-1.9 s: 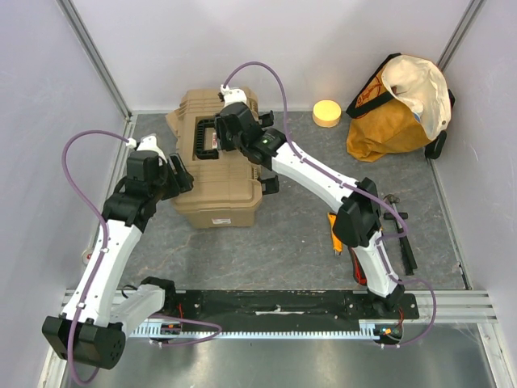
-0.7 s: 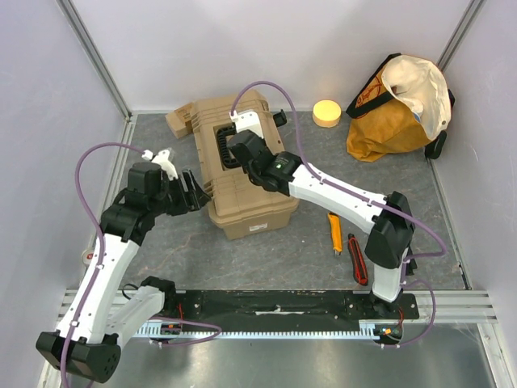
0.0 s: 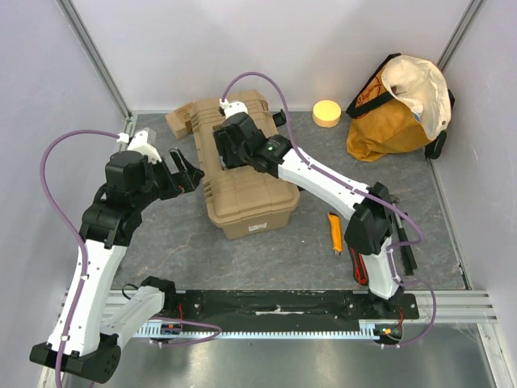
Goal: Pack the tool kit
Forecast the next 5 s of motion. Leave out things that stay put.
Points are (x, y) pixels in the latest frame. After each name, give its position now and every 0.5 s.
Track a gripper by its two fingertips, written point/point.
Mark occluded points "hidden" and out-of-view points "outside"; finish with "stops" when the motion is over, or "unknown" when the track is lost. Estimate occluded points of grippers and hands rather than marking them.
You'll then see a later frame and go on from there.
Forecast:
robot's left gripper: (176, 179)/(201, 172) (178, 181)/(203, 175) (188, 174)/(211, 169) (210, 160)/(229, 156) (211, 155)/(228, 150) (204, 162)/(222, 157) (207, 161)/(224, 155) (223, 153)/(235, 148) (227, 148)/(230, 146) (223, 140)/(227, 138) (218, 134)/(222, 132)
robot's right gripper: (223, 155)/(239, 150) (213, 148)/(228, 144) (213, 146)/(224, 144) (215, 141)/(222, 142) (217, 139)/(227, 139) (207, 146)/(222, 143) (209, 141)/(221, 141) (213, 133)/(223, 136) (248, 129)/(266, 130) (294, 147)/(316, 149) (282, 157)/(301, 156)

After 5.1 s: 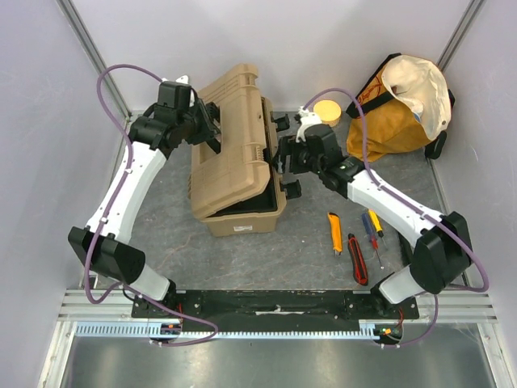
tan plastic toolbox: (237, 155) (226, 154) (219, 152) (218, 151) (219, 151) (222, 151) (225, 151) stops
black tool tray: (238, 175) (230, 178) (232, 176) (236, 174) (240, 173) (244, 172) (246, 169) (244, 156) (256, 135) (309, 137) (343, 160)
robot's left gripper: (214, 133)/(218, 131) (185, 134)/(188, 131) (160, 137)/(162, 134) (153, 140)/(155, 136) (98, 131)/(111, 116) (119, 123)/(132, 114) (134, 123)/(147, 116) (136, 123)/(149, 117) (137, 122)/(151, 117) (142, 124)/(156, 119) (143, 125)/(158, 120)
robot's right gripper: (273, 162)/(292, 159) (261, 168)/(276, 165) (263, 165)/(278, 165) (267, 162)/(282, 162) (277, 154)/(301, 154) (246, 154)/(267, 147) (241, 176)/(253, 171) (245, 168)/(254, 165) (252, 135)/(261, 133) (336, 132)/(345, 131) (347, 160)/(354, 160)

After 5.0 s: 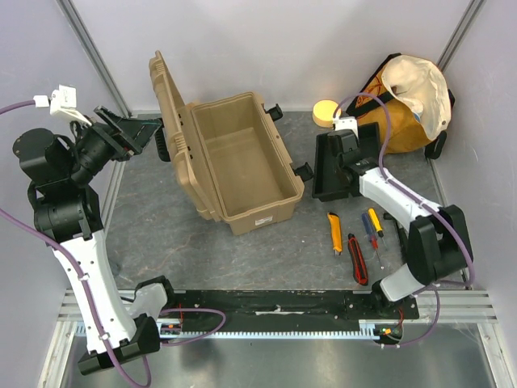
black tool tray: (346, 162) (332, 171) (332, 175) stops
steel claw hammer: (402, 229) hidden hidden (402, 229) (403, 229) (402, 229) (396, 226) (383, 215) (382, 193) (351, 160) (266, 166)
robot's left gripper: (143, 125)/(158, 120) (145, 125)/(159, 120) (147, 125)/(162, 121) (153, 129)/(168, 126) (158, 130)/(171, 126) stops
robot's right gripper: (344, 163)/(352, 162) (329, 174)/(336, 173) (338, 160)/(359, 163) (392, 187)/(415, 200) (384, 198)/(408, 209) (384, 214)/(406, 223) (397, 203)/(404, 207) (395, 199)/(395, 199) (401, 174)/(401, 174) (352, 113)/(352, 113) (245, 130)/(245, 130)

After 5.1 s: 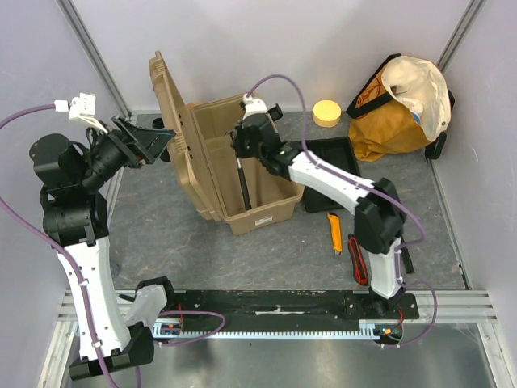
steel claw hammer: (242, 167) (238, 183) (235, 185) stops
black mallet: (401, 237) (401, 237) (401, 237) (401, 237) (401, 237) (401, 237) (399, 237) (397, 237) (396, 238) (389, 231) (383, 223)
blue and red screwdriver: hidden hidden (372, 238) (372, 238) (372, 238) (372, 238) (372, 238) (372, 238) (372, 238) (364, 235) (355, 231)
robot's right gripper: (237, 142)/(237, 142) (236, 167)/(236, 167) (233, 164)/(245, 162) (323, 111)/(346, 115) (391, 183)/(416, 198) (398, 215)/(412, 238) (387, 211)/(400, 232) (388, 205)/(402, 225) (394, 219)/(404, 232) (391, 221)/(400, 231) (394, 215)/(394, 215)

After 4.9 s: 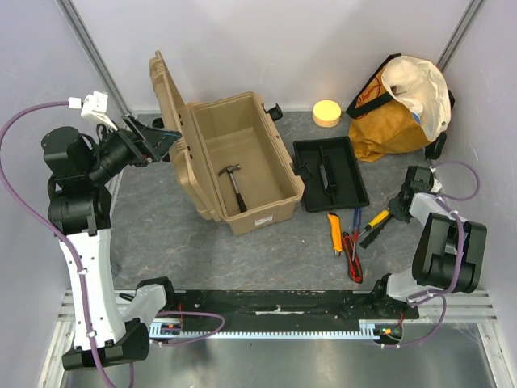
black tool tray: (330, 175) (330, 175) (330, 175) (330, 175) (330, 175) (330, 175) (330, 175) (330, 174) (330, 174) (332, 172) (344, 159)
black mallet: (383, 226) (383, 204) (347, 154) (317, 160) (288, 168) (258, 176) stops
robot's right gripper: (394, 215)/(394, 215) (398, 186)/(398, 186) (352, 136)/(352, 136) (252, 134)/(252, 134) (252, 157)/(252, 157) (251, 160)/(257, 157) (260, 125)/(275, 122) (329, 146)/(349, 147) (326, 168)/(342, 168) (326, 172)/(333, 172) (343, 158)/(350, 157)

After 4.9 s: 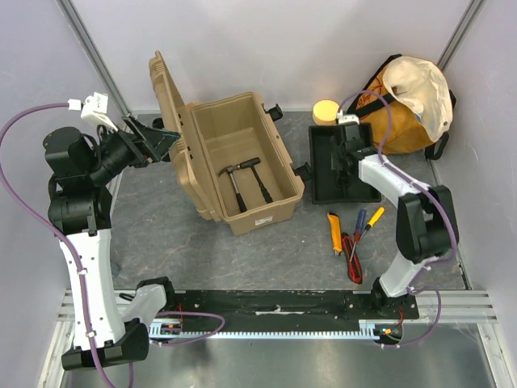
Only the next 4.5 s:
black tool tray: (344, 163) (347, 124) (287, 127) (249, 153) (248, 161) (249, 168) stops
robot's left gripper: (162, 137)/(177, 133) (161, 137)/(177, 133) (161, 137)/(177, 133) (160, 137)/(176, 133) (156, 140)/(173, 135) (151, 142)/(169, 137) stops
robot's right gripper: (339, 163)/(347, 162) (342, 122)/(351, 122) (273, 130)/(282, 128) (243, 151)/(251, 149) (245, 159)/(253, 157) (243, 165)/(251, 162) stops

